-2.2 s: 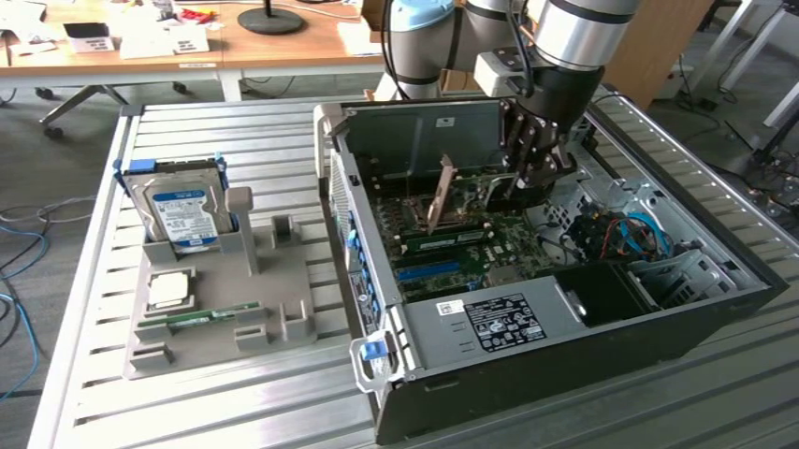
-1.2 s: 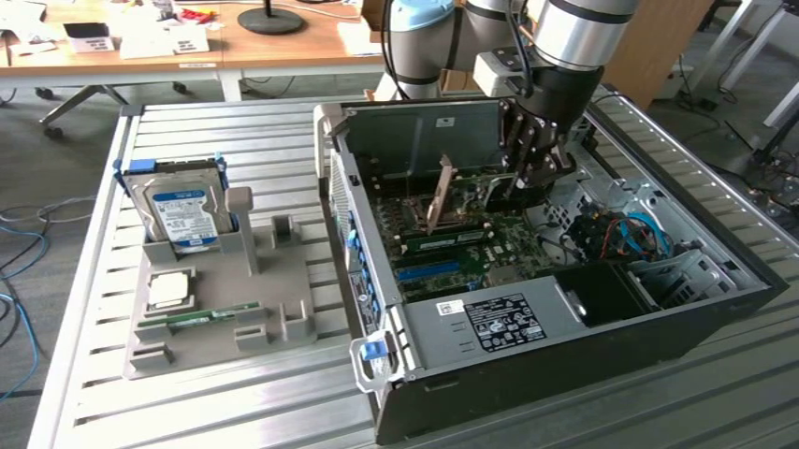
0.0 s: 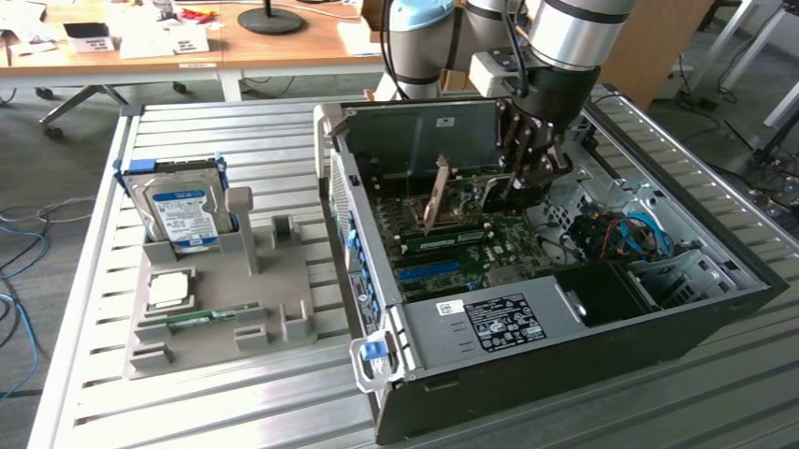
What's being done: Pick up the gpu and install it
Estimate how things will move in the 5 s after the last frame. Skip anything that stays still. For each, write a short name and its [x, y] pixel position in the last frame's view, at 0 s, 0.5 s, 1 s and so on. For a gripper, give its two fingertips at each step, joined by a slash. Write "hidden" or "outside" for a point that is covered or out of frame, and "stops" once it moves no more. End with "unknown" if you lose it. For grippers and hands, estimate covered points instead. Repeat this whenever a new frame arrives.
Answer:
graphics card with metal bracket: [481, 197] [478, 200] [476, 203] [474, 206] [471, 209] [471, 210] [471, 211] [471, 212] [469, 214] stops
gripper: [504, 187]/[510, 196] [504, 189]/[510, 199] [503, 192]/[509, 201] [500, 194]/[506, 204] [499, 197]/[504, 207] [498, 199]/[504, 208] [498, 199]/[504, 208] [497, 200]/[503, 210] stops

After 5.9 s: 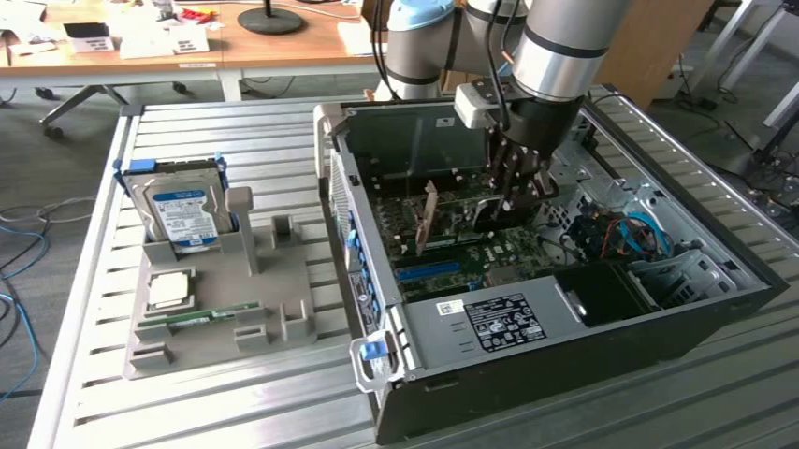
graphics card with metal bracket: [467, 220] [467, 220] [467, 220] [466, 220] [466, 221] [466, 222] [464, 223] [460, 223] [457, 224] stops
gripper: [495, 207]/[500, 217] [495, 208]/[500, 217] [495, 208]/[500, 218] [494, 209]/[500, 218] [494, 210]/[499, 220] [493, 211]/[499, 220] [493, 211]/[499, 220] [490, 212]/[496, 221] [486, 213]/[492, 222] [482, 213]/[487, 223] [480, 215]/[485, 225]

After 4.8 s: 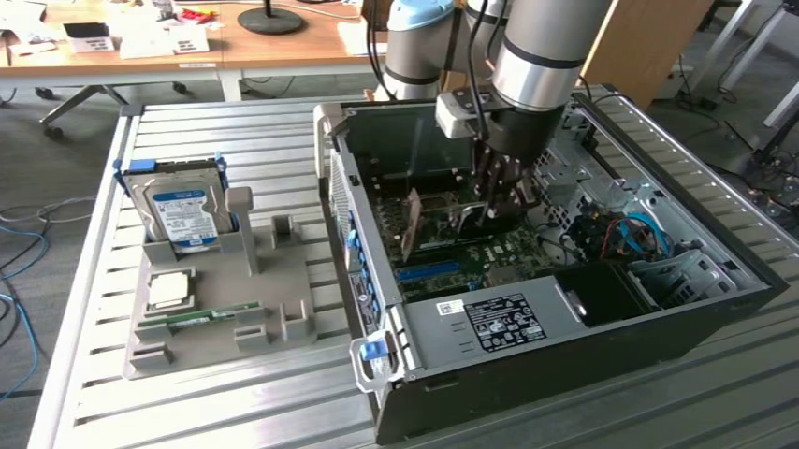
graphics card with metal bracket: [452, 226] [451, 227] [450, 229] [449, 229] [449, 229] [448, 230] [444, 231] [440, 233] [437, 235] [435, 238] [432, 239]
gripper: [481, 214]/[486, 224] [479, 217]/[485, 227] [478, 219]/[484, 228] [478, 219]/[483, 229] [478, 219]/[483, 229] [478, 219]/[483, 229] [473, 220]/[478, 229] [470, 222]/[475, 232] [467, 225]/[472, 235] [466, 227]/[471, 237] [462, 229]/[467, 239]

